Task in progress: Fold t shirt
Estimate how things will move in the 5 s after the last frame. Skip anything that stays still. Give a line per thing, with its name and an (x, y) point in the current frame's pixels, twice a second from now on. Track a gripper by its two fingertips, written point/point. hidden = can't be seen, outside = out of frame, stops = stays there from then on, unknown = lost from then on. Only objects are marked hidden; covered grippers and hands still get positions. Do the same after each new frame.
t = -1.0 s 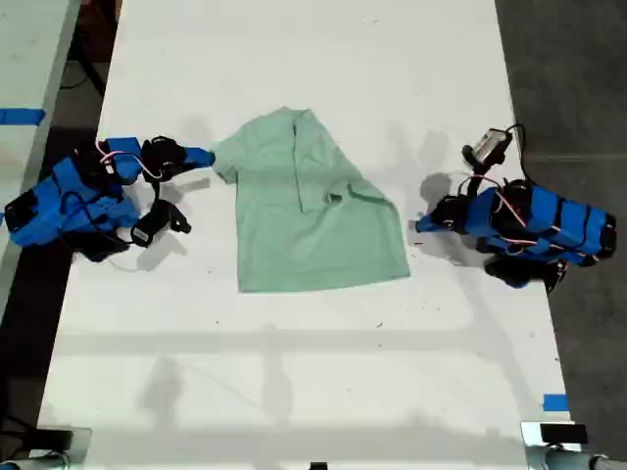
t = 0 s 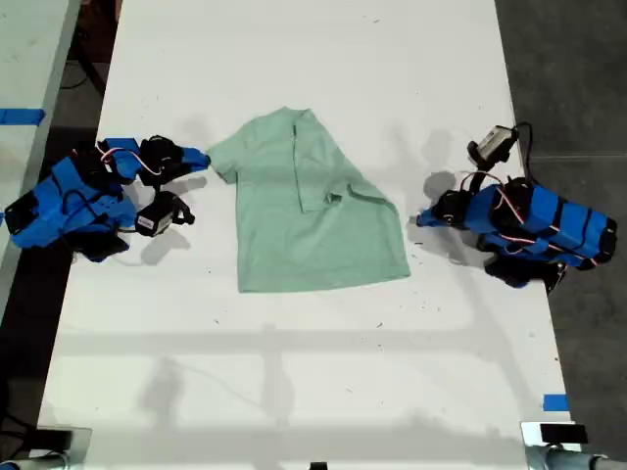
robot's left gripper: (210, 166)/(210, 166) (196, 142)/(196, 142) (218, 128)/(238, 128) (216, 159)/(218, 159) (236, 137)/(236, 137) (286, 178)/(298, 183) (257, 97)/(265, 94) (197, 127)/(197, 127) (209, 166)/(209, 166) (200, 155)/(200, 155) (209, 161)/(209, 161)

